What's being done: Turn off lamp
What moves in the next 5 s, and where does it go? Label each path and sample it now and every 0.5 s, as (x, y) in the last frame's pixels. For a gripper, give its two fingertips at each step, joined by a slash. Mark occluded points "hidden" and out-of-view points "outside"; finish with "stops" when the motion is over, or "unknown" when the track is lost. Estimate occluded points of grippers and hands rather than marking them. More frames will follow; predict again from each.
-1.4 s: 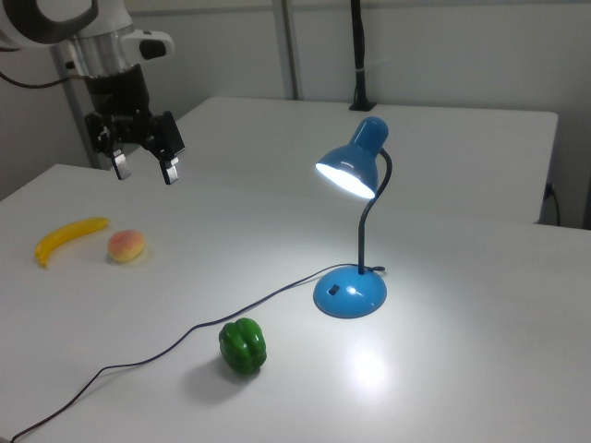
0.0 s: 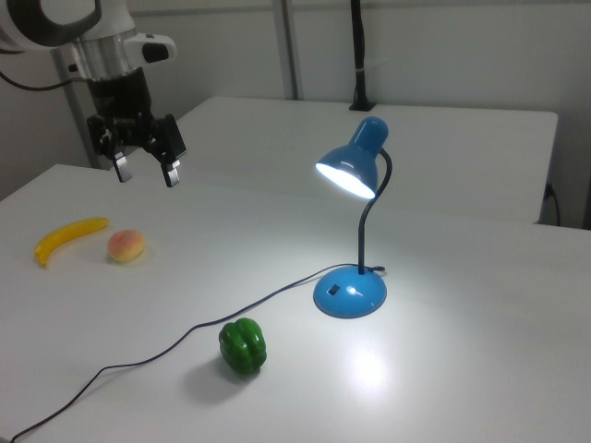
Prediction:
gripper: (182, 183)/(141, 179) (174, 192)/(153, 190) (164, 194)/(164, 194) (188, 228)/(187, 228) (242, 275)/(242, 274) (286, 300)/(286, 300) (321, 303)/(321, 303) (337, 291)/(337, 291) (345, 284)/(345, 284) (347, 286)/(347, 285) (346, 289)/(346, 289)

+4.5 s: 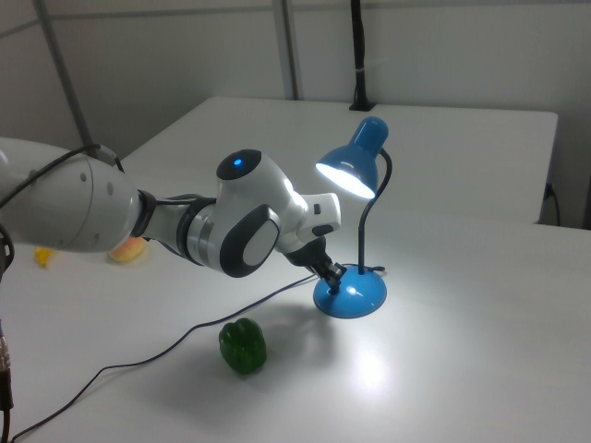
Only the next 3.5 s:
gripper: (347, 285)/(347, 285) (346, 289)/(346, 289) (346, 290)/(345, 290) (339, 303)/(338, 303) (323, 316)/(323, 316) (267, 276)/(267, 276) (183, 229)/(183, 229) (149, 204)/(148, 204)

